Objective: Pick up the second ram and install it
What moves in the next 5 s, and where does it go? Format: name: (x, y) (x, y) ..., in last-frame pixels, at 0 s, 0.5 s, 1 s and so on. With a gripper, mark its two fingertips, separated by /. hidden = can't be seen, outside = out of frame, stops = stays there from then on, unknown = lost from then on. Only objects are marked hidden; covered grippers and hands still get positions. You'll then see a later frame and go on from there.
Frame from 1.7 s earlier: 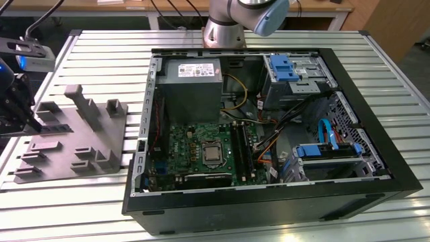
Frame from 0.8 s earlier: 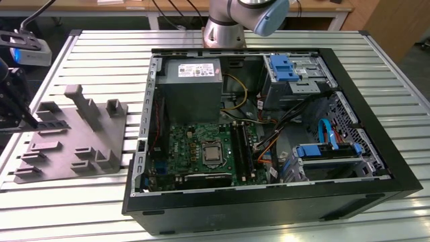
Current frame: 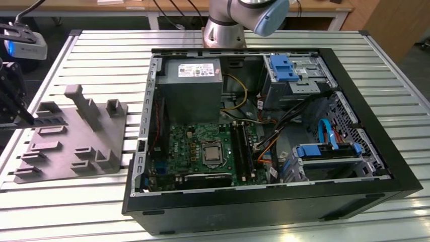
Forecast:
RAM stick: (26, 124) (25, 122) (23, 121) (22, 120) (19, 117) (16, 115) (13, 113) (10, 110) (7, 107) (3, 105) (1, 102)
gripper: (32, 129)/(31, 131) (30, 128)/(29, 129) (29, 126)/(28, 128) (27, 125)/(27, 127) (26, 124)/(25, 126) (24, 122)/(23, 124) (20, 119)/(19, 121) (17, 116)/(16, 118) (14, 113)/(13, 115) (12, 111)/(11, 113) (9, 108)/(8, 110)

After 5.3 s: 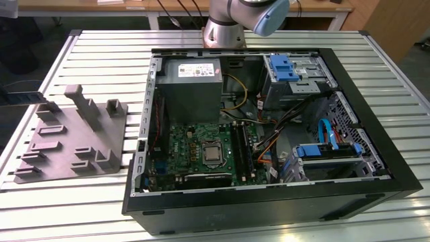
RAM stick: (0, 100) (0, 97) (0, 95) (0, 94) (0, 92) (0, 90) (0, 89) (0, 86) (0, 83) stops
gripper: (7, 106)/(6, 108) (4, 104)/(3, 106) (2, 102)/(1, 104) (0, 101)/outside outside outside outside outside outside stops

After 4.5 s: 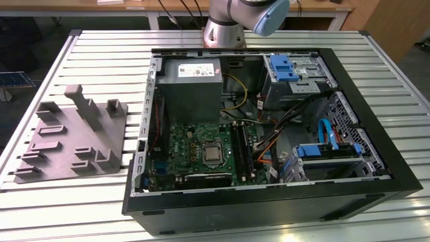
RAM stick: (0, 81) (1, 81) (2, 81) (8, 81) (23, 81) (33, 80) (44, 80) (52, 80) (58, 80) (64, 80) (72, 80)
gripper: outside outside (4, 88)/(3, 91) (19, 88)/(18, 90) (31, 87)/(30, 89) (42, 87)/(41, 89) (51, 86)/(51, 88) (60, 86)/(59, 88) (66, 85)/(65, 87) (71, 85)/(70, 87) (77, 85)/(77, 87)

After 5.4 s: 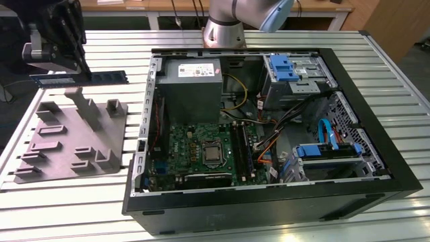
RAM stick: (79, 79) (89, 79) (98, 79) (107, 79) (117, 79) (126, 79) (140, 82) (155, 84) (170, 87) (182, 90) (192, 93)
gripper: (85, 85)/(84, 87) (94, 84)/(94, 86) (102, 84)/(102, 86) (110, 84)/(110, 85) (119, 83)/(118, 85) (130, 83)/(129, 85) (143, 85)/(143, 87) (158, 86)/(158, 88) (173, 89)/(173, 91) (187, 92)/(187, 94) (200, 95)/(200, 97)

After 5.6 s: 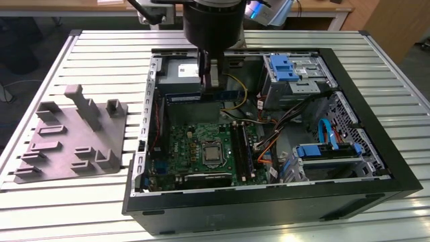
RAM stick: (204, 97) (205, 100) (207, 103) (209, 106) (209, 109) (209, 112) (213, 115) (217, 118) (220, 121) (223, 123) (224, 125)
gripper: (207, 99)/(207, 100) (209, 102)/(209, 104) (211, 105)/(212, 107) (213, 108)/(213, 110) (213, 111)/(213, 113) (213, 114)/(214, 116) (215, 117)/(215, 118) (222, 119)/(222, 121) (225, 121)/(225, 123) (227, 124)/(228, 125) (229, 126)/(230, 128)

